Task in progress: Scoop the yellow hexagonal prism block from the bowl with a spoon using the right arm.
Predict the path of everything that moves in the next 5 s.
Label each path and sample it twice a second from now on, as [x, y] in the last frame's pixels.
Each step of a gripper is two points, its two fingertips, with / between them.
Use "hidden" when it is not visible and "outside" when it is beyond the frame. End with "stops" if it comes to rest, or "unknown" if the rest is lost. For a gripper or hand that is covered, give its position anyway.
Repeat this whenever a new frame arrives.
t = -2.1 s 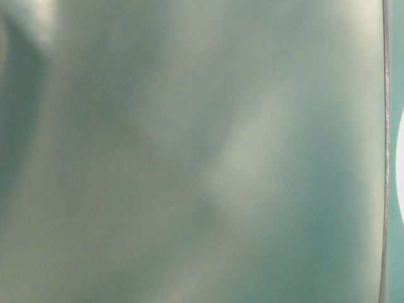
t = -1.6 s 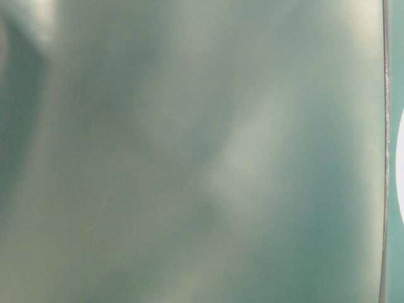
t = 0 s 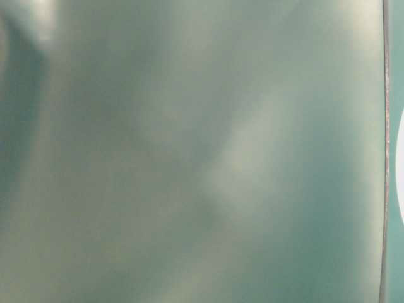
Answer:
red plastic spoon: hidden hidden hidden hidden [369, 101] [369, 96] [368, 85] [369, 72] [376, 70] [379, 84] [377, 108]
robot's right gripper: outside outside outside [323, 33]/[331, 43] [337, 73]/[344, 69] [347, 102]/[353, 89] [369, 90]/[368, 75] [389, 84]/[382, 68] outside/[403, 77] outside outside

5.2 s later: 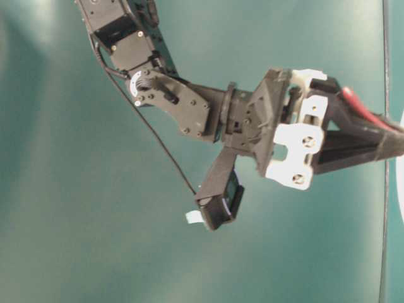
red plastic spoon: [376, 119] [370, 128] [368, 104] [370, 78] [386, 79] [390, 94] [381, 94] [376, 66] [389, 35] hidden hidden
robot's right gripper: outside/[399, 138] [373, 157]/[371, 135] [383, 114]/[377, 93] outside/[400, 82] outside outside [350, 146]/[349, 130] [337, 75]/[336, 65] outside outside outside

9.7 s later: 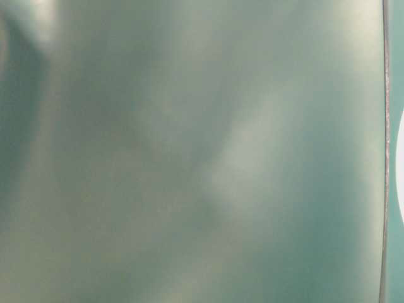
red plastic spoon: hidden hidden hidden hidden [393, 47] [351, 80] [358, 84] [362, 87] [362, 81] [365, 73] hidden
robot's right gripper: outside outside outside outside outside [319, 38]/[321, 46] [330, 69]/[335, 71] [360, 89]/[363, 89] [378, 83]/[375, 79] [403, 80]/[397, 77] outside

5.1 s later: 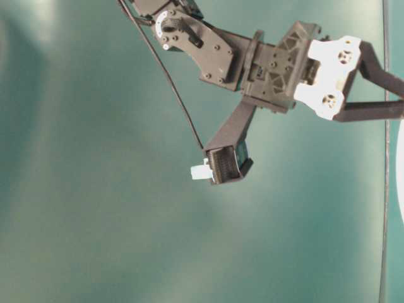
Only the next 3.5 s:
red plastic spoon: hidden [397, 73] hidden hidden [384, 101] [351, 157] [280, 145] [266, 138]
yellow hexagonal prism block: hidden hidden hidden hidden hidden [355, 194] [280, 183] [265, 174]
robot's right gripper: outside outside outside outside [401, 150]/[394, 141] [330, 140]/[331, 134] [256, 123]/[263, 120] [243, 116]/[251, 115]

